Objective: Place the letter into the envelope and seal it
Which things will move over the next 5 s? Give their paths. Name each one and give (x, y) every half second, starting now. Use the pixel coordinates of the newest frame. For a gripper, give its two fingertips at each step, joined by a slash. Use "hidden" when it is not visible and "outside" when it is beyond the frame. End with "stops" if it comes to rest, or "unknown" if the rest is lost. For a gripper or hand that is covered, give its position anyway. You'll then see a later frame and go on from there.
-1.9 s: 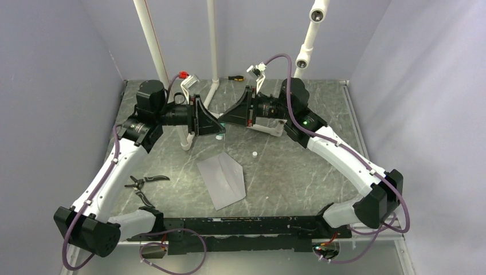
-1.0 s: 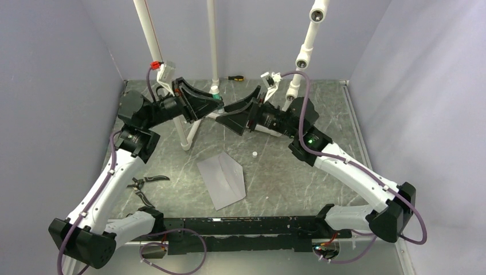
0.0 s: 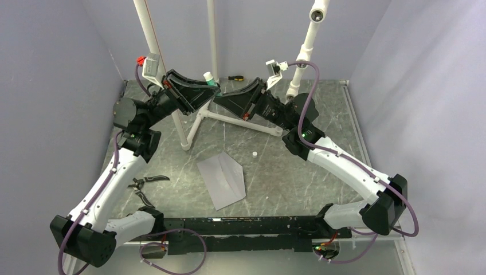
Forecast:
robot's right gripper: (216, 97)/(216, 96) (225, 93)/(224, 93) (228, 100)/(234, 90) (220, 106)/(229, 92) (219, 100)/(227, 88) (221, 95)/(225, 90) (220, 95)/(223, 92) (225, 98)/(224, 98) (234, 103)/(245, 88) (223, 107)/(230, 95) (220, 101)/(228, 90)

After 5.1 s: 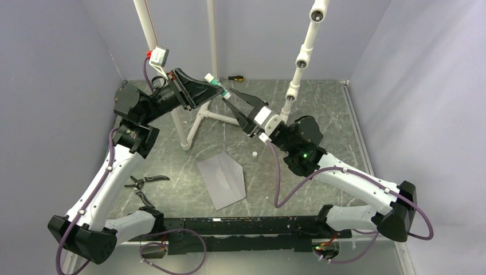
green and white glue stick: (218, 87) (216, 87) (213, 91) (214, 92) (217, 89) (217, 87) (219, 83) (222, 88) (223, 93) (227, 92) (226, 88)
robot's right gripper: (222, 98)/(228, 89) (223, 96)/(226, 91) (225, 98)/(226, 97) (233, 106)/(245, 86) (217, 109)/(225, 90) (214, 93)/(218, 85) (217, 86)/(221, 81) (220, 90)/(224, 85) (221, 95)/(223, 90) (219, 97)/(226, 84) (216, 91)/(224, 77)

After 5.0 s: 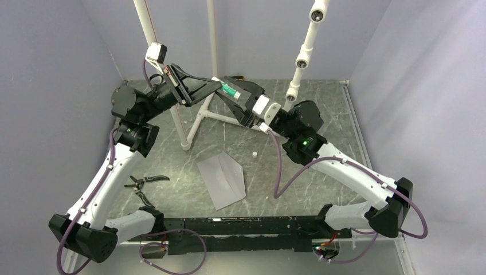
green and white glue stick: (226, 87) (224, 84) (221, 81) (220, 79) (235, 79) hidden hidden hidden hidden hidden hidden
robot's left gripper: (221, 82)/(221, 82) (218, 79)/(217, 79) (216, 76)/(215, 75) (215, 74)/(214, 74) (214, 90)/(214, 87) (202, 136)/(207, 136) (220, 164)/(221, 164) (213, 178)/(213, 178) stops
robot's right gripper: (216, 91)/(223, 77) (213, 88)/(218, 78) (212, 82)/(220, 67) (210, 79)/(213, 71) (220, 76)/(224, 69) (237, 115)/(241, 113) (233, 168)/(237, 166) (226, 180)/(230, 177) (220, 180)/(223, 177) (219, 179)/(223, 176) (218, 175)/(222, 172)

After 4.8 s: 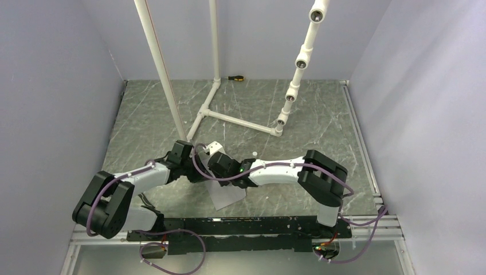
robot's right gripper: (219, 177)/(223, 175) (218, 175)/(221, 172) (221, 182)/(224, 179) (217, 175)/(221, 172) (221, 182)/(225, 179) (219, 174)/(223, 171) (223, 186)/(226, 183) (221, 179)/(224, 176) (221, 186)/(224, 183) (220, 178)/(223, 176) (230, 162)/(234, 160)

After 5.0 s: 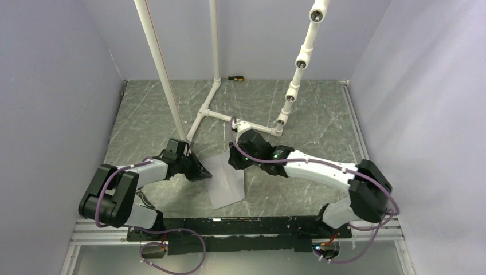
green and white glue stick: hidden hidden hidden (264, 168) (260, 167) (252, 158) hidden hidden hidden (251, 157) (251, 157)
robot's left gripper: (210, 175)/(210, 175) (204, 174)/(210, 170) (200, 176)/(212, 168) (199, 177)/(213, 168) (200, 177)/(213, 169) (205, 176)/(208, 174) (207, 177)/(208, 176) stops
robot's right gripper: (229, 162)/(233, 160) (252, 165)/(256, 165) (260, 166)/(263, 168) (261, 170)/(264, 172) (254, 165)/(259, 171) (254, 169)/(256, 170) (235, 171)/(237, 171) (225, 175)/(227, 175) (225, 179)/(227, 177) (221, 178)/(223, 176) (220, 179)/(222, 177)

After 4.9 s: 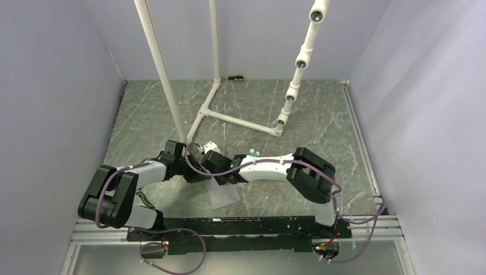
robot's right gripper: (220, 179)/(222, 177) (222, 187)/(224, 185) (225, 194)/(228, 192) (225, 190)/(227, 189) (222, 186)/(224, 185) (221, 184)/(223, 183) (220, 181)/(222, 180) (221, 175)/(223, 173) (220, 164)/(222, 163) (220, 165)/(221, 165) (220, 173)/(221, 172)

